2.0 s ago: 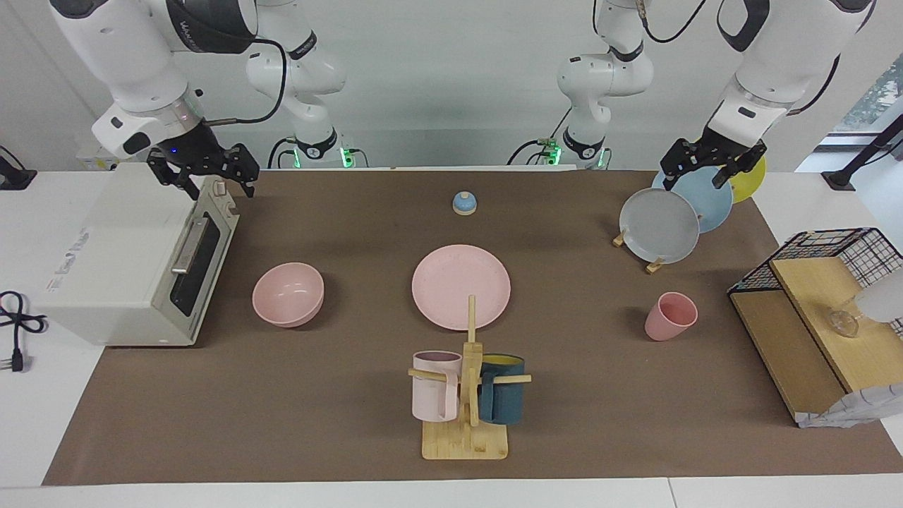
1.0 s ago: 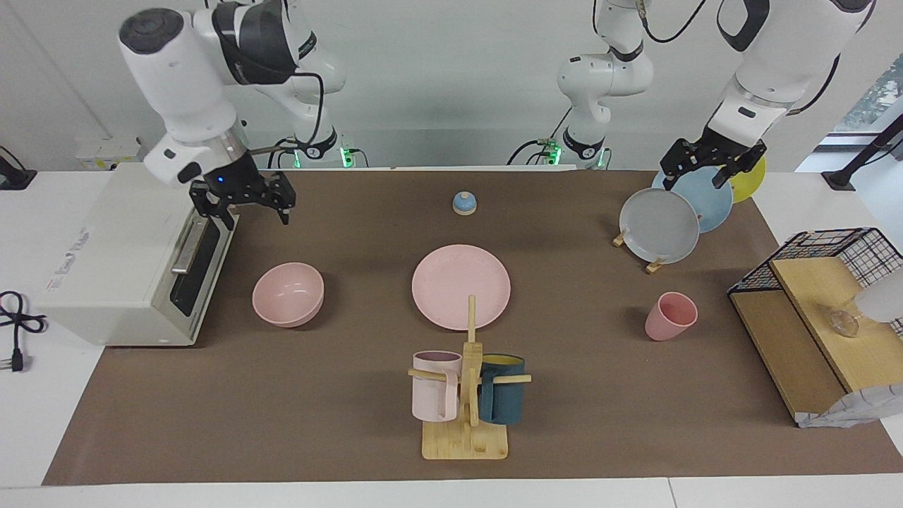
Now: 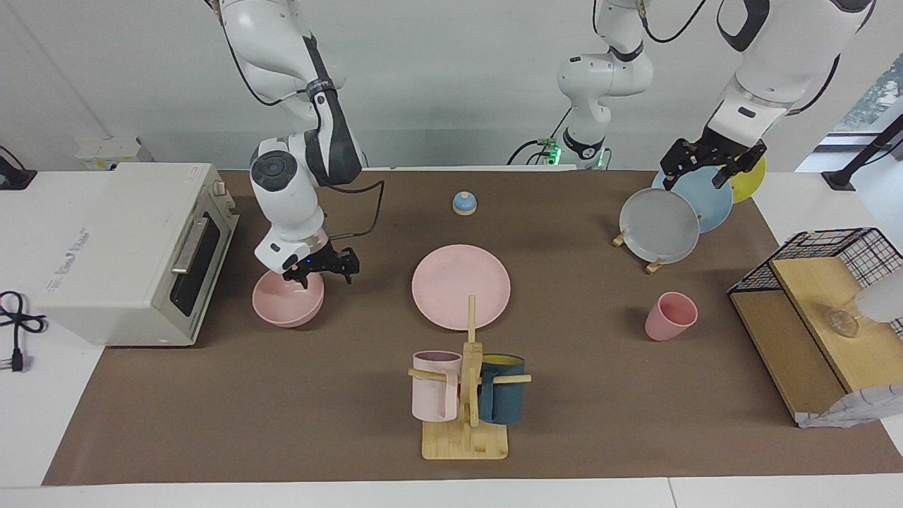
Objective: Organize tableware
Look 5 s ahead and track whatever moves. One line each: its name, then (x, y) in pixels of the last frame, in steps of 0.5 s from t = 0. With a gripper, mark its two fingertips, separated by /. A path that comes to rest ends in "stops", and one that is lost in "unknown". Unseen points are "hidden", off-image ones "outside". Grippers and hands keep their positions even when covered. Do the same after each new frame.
pink bowl: (288, 295) (286, 295) (304, 287) (397, 267) (455, 269) stops
pink cup: (670, 316) (670, 316) (670, 316) (670, 316) (670, 316) (670, 316) (670, 316) (670, 316) (671, 316) (674, 309) (642, 275)
robot's left gripper: (670, 187)/(716, 185) (669, 187)/(715, 185) (667, 187)/(713, 185) (670, 192)/(716, 190) (660, 271)/(703, 268) (649, 311)/(691, 308) (647, 315)/(688, 312) (639, 318)/(676, 314) (648, 320)/(659, 319) (663, 315)/(665, 315) (629, 275)/(631, 274)
robot's right gripper: (307, 285)/(347, 281) (315, 290)/(330, 288) (329, 284)/(332, 284) (431, 260)/(433, 260) (494, 273)/(496, 273) (488, 276)/(490, 276) (482, 276)/(493, 277) (405, 258)/(449, 263) (269, 218)/(323, 219) (209, 200)/(262, 201) (185, 191)/(237, 191)

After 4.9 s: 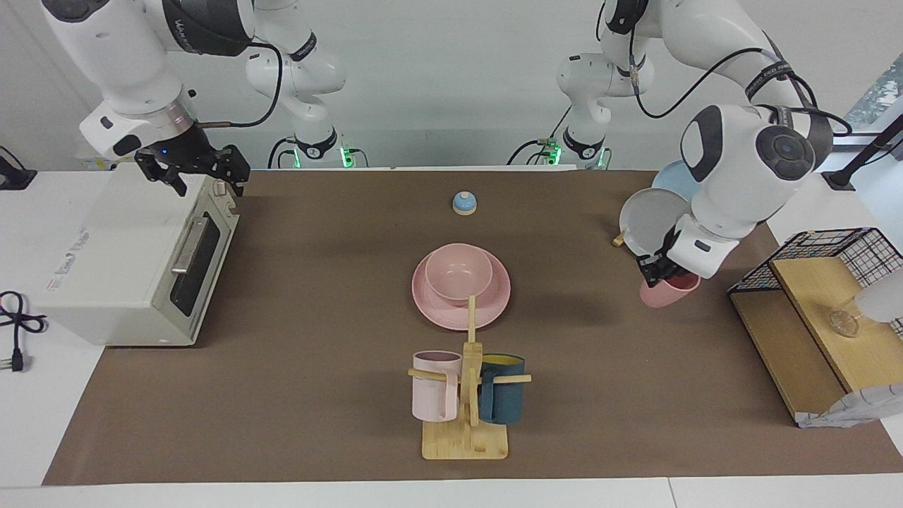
pink cup: (669, 285) (569, 250) (488, 236) (473, 254) (464, 269) (465, 276) (465, 278) (463, 277) stops
robot's left gripper: (651, 285)/(654, 284) (545, 248)/(547, 248) (457, 239)/(459, 238) (446, 262)/(449, 262) (445, 275)/(447, 275) (446, 283)/(448, 282) (448, 287)/(450, 287) (441, 292)/(467, 284) (491, 264)/(531, 248) (627, 229)/(670, 216) (687, 215)/(731, 208)

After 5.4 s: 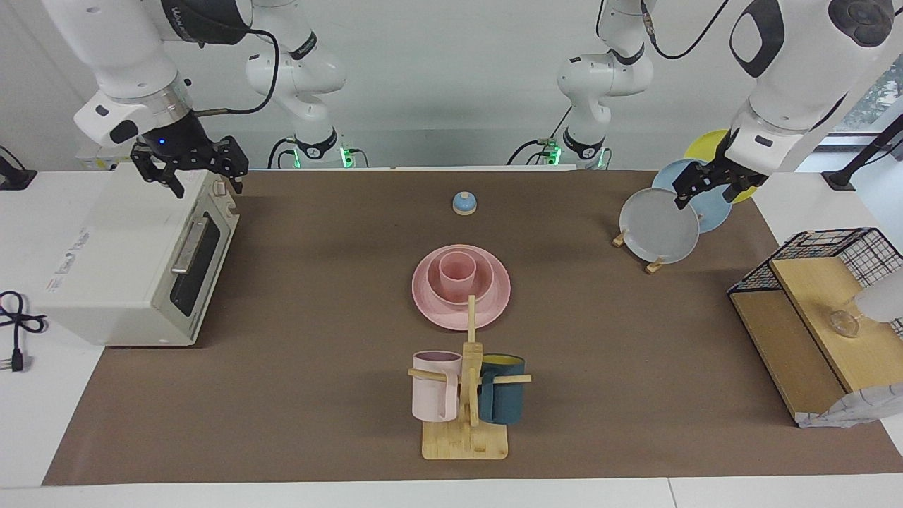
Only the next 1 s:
robot's left gripper: (680, 200)/(725, 194) (673, 185)/(719, 180) (660, 182)/(706, 180)

